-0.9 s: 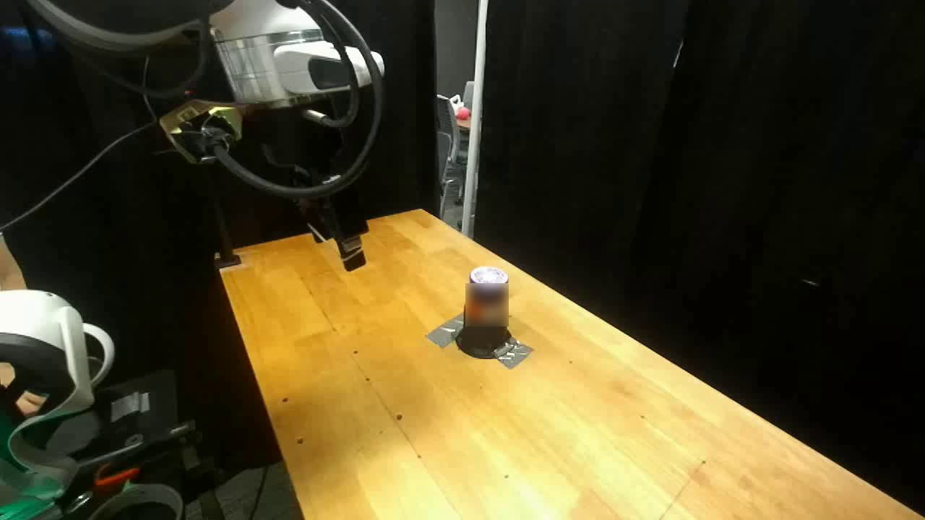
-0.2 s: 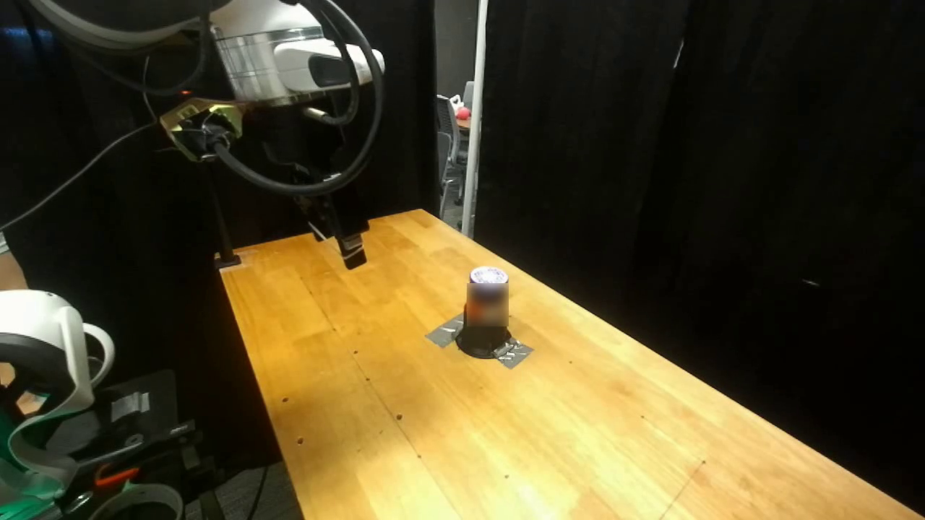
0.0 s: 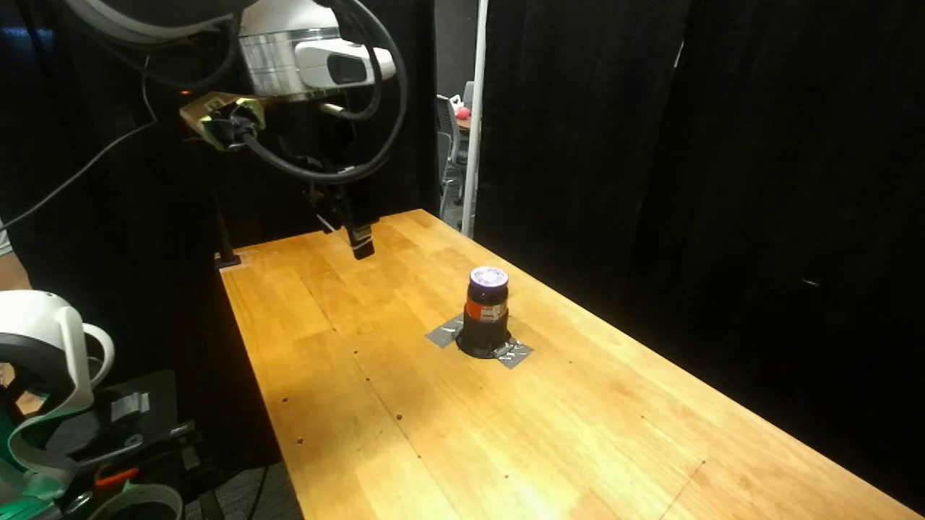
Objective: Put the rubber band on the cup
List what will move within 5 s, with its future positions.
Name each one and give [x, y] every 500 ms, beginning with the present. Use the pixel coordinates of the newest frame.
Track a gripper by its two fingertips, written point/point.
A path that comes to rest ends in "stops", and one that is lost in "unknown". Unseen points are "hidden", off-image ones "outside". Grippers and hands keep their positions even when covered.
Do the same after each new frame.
thin rubber band: [345, 238] [429, 221] [487, 247] [509, 266] [508, 273] [505, 279] [500, 283] [488, 289] [472, 298] stops
gripper: [365, 255]/[334, 232] [450, 234]/[418, 216] [505, 258]/[474, 240] [527, 279]/[496, 260] [528, 290]/[496, 273] [519, 295]/[488, 276] [515, 301]/[484, 280] [506, 304]/[475, 282] [486, 317]/[453, 293] [475, 323]/[454, 308] [462, 319]/[458, 316]

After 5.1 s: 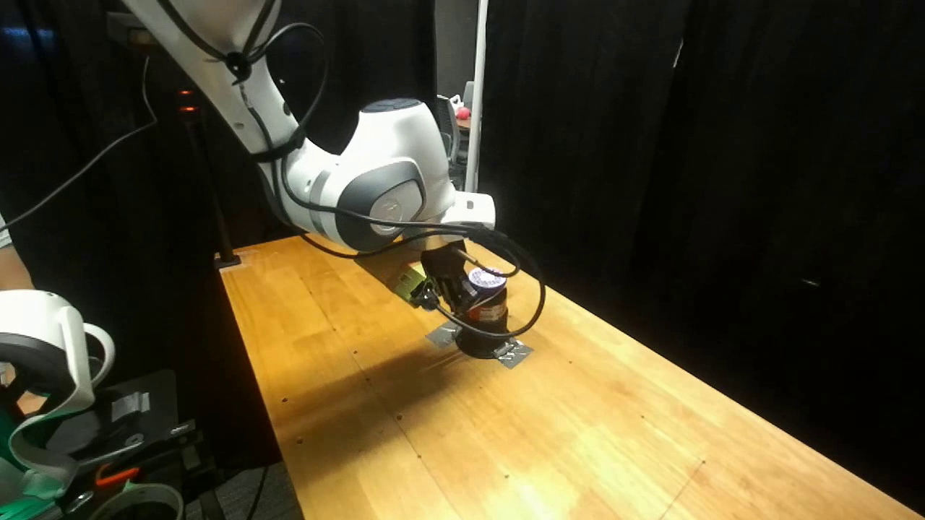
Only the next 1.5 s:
gripper: [462, 318]/[458, 315] [456, 298]/[452, 295] [455, 281]/[451, 278] [445, 283]/[442, 280]

